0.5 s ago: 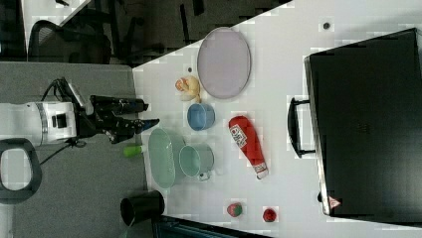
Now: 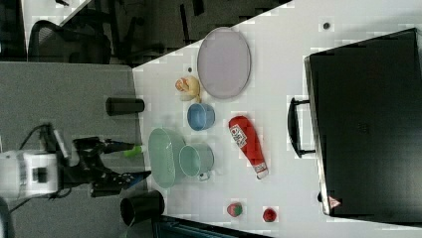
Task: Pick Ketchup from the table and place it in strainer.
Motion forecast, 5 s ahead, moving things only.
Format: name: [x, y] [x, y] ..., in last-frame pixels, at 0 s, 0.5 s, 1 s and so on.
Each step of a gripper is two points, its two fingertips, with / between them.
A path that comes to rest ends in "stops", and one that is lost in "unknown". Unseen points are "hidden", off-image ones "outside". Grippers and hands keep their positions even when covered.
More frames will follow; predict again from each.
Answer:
red ketchup bottle: [249, 144] [249, 144] [249, 144] [249, 144] [249, 144] [250, 145] [237, 144] [211, 142] [184, 146] [157, 153] [145, 156]
robot gripper: [151, 172]/[134, 146] [182, 162]/[169, 144] [212, 152]/[203, 143] [235, 142]/[227, 138] [246, 134]/[240, 132] [256, 140]/[250, 137] [246, 141]/[239, 138] [220, 139]/[213, 136] [194, 144]/[187, 141] [167, 150]/[161, 149] [147, 156]/[141, 154]

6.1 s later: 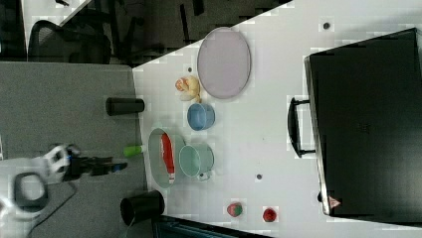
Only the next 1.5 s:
robot gripper: [127, 164]/[113, 159] [114, 157]/[98, 144] [142, 149]/[126, 125] [167, 145]/[150, 114]

